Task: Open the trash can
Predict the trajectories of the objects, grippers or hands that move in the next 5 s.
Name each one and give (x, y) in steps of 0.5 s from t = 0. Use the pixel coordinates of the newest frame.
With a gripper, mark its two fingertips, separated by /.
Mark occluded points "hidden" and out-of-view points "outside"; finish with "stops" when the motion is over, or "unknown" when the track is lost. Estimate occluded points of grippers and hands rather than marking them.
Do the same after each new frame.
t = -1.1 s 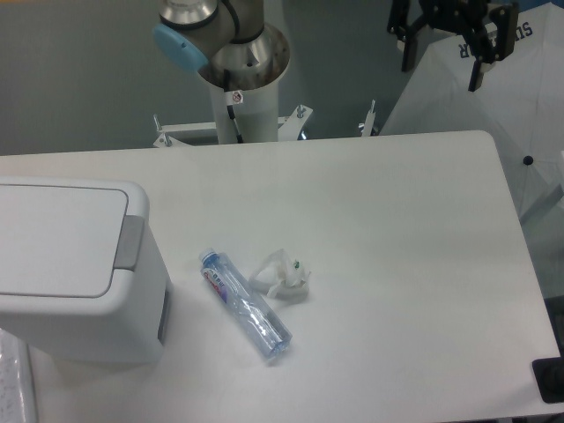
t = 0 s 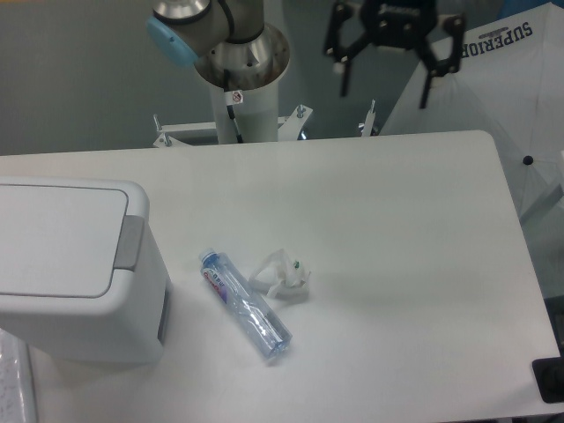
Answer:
black two-finger gripper: (343, 96)/(422, 108) (263, 136)/(343, 147) (200, 181)/(279, 193) (167, 220)/(244, 232) (153, 238)/(229, 247) (145, 242)/(220, 251) (138, 245)/(212, 255) (137, 248)/(210, 257) stops

